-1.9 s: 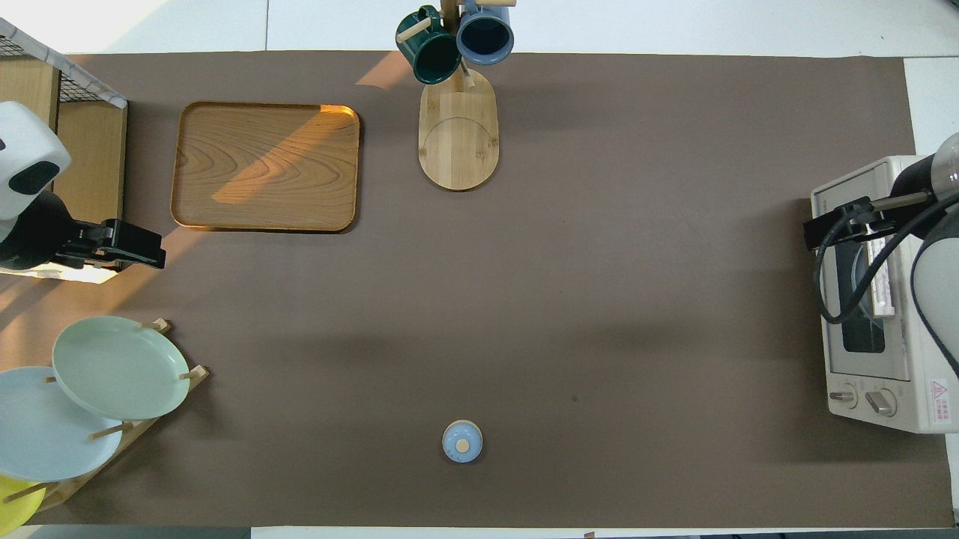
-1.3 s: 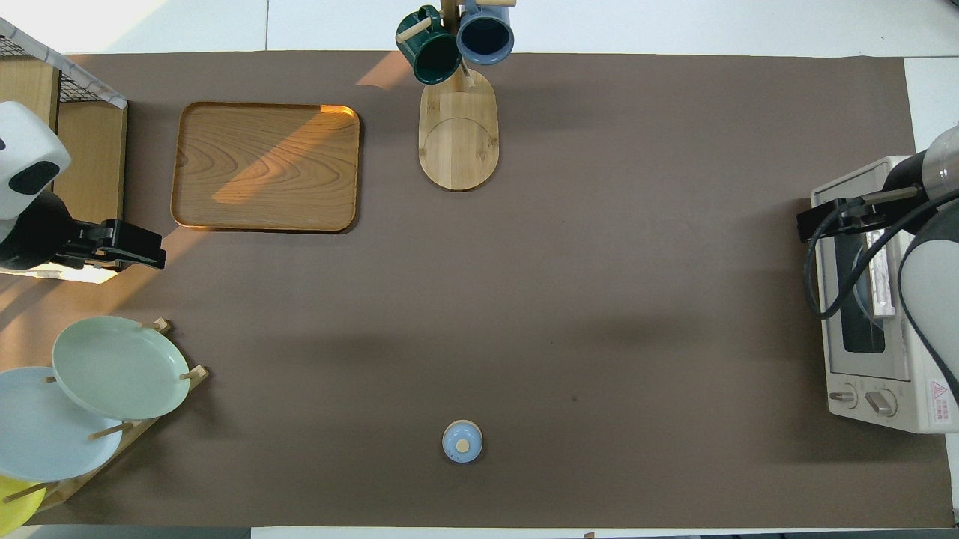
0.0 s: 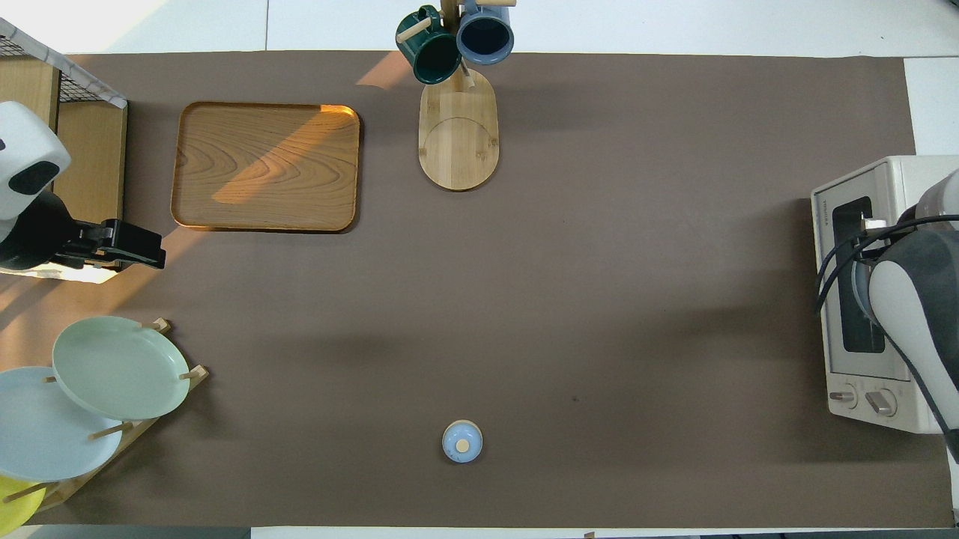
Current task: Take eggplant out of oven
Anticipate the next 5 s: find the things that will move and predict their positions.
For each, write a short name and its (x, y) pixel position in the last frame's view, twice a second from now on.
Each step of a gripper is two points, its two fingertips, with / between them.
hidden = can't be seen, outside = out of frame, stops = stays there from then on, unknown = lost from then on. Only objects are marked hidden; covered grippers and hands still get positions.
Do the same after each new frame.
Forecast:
toaster oven door: (857, 277) (849, 277) (803, 279) (779, 281) stops
light blue plate: (896, 284) hidden hidden (866, 287) (866, 287) hidden hidden (836, 274) hidden (553, 284) (501, 287)
dark purple eggplant: hidden hidden hidden hidden hidden hidden hidden hidden hidden (568, 279) (518, 281)
robot's right gripper: (881, 259)/(880, 259) (864, 255)/(863, 255) (744, 249)/(744, 249) (725, 254)/(725, 254) (696, 261)/(695, 261) (815, 266)/(764, 268) (815, 274)/(772, 277) (792, 285)/(777, 287) (713, 284)/(712, 284) (534, 303)/(533, 304) (421, 302)/(420, 302)

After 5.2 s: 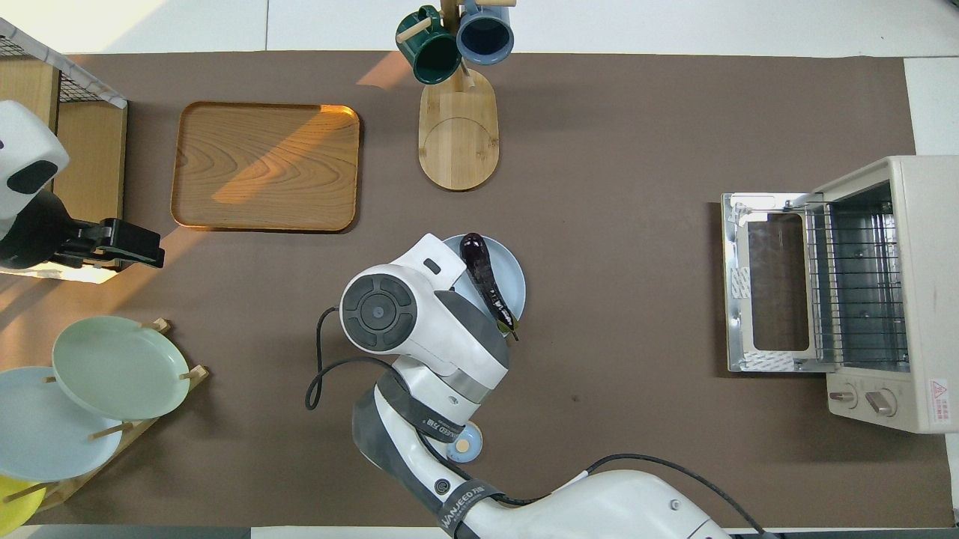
toaster oven door: (775, 281) (775, 281) (775, 281) (775, 281) (775, 281) (780, 280) (810, 278) (851, 277) (859, 277) stops
dark purple eggplant: (489, 283) (477, 290) (477, 290) (477, 290) (477, 290) (477, 290) (474, 289) (439, 261) (346, 207) (270, 173) (260, 167)
robot's left gripper: (154, 256)/(77, 258) (135, 244)/(57, 249) (158, 236)/(81, 238) (339, 231)/(274, 230) (471, 267)/(415, 260) (496, 285)/(445, 276) (483, 280)/(453, 276) (468, 271)/(449, 269) (330, 174)/(309, 175) (264, 163)/(245, 165) (265, 159)/(246, 160)
robot's right gripper: (419, 295)/(415, 295) (440, 261)/(419, 263) (582, 253)/(582, 253) (678, 283)/(677, 283) (705, 298)/(705, 298) (722, 297)/(722, 297) (791, 285)/(790, 285) (873, 283)/(872, 283) (886, 277)/(865, 280) (897, 254)/(820, 262) (896, 239)/(819, 247)

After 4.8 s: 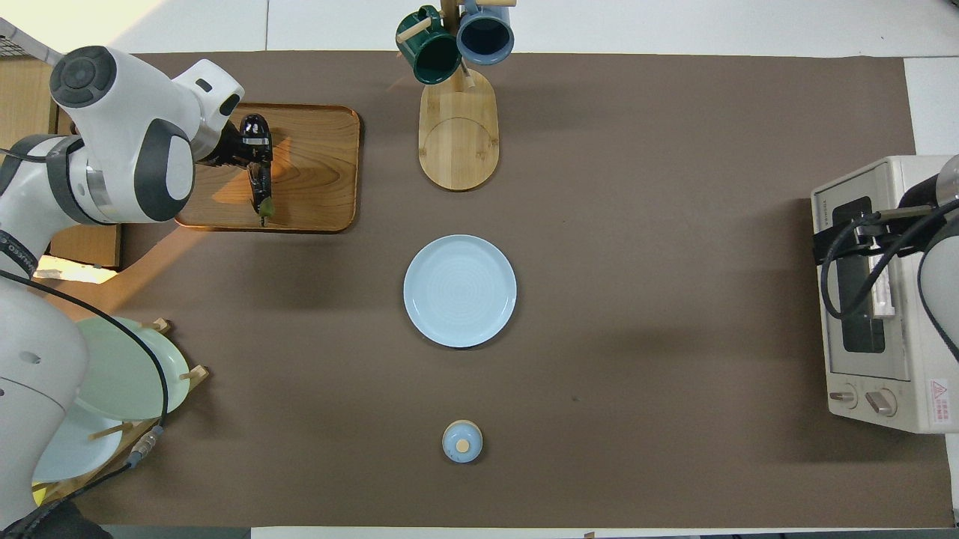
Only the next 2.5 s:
robot's left gripper: (264, 158)/(245, 160) (264, 157)/(234, 159) (225, 138)/(167, 142) (151, 181)/(77, 186) (159, 250)/(87, 256) (146, 246)/(70, 251)

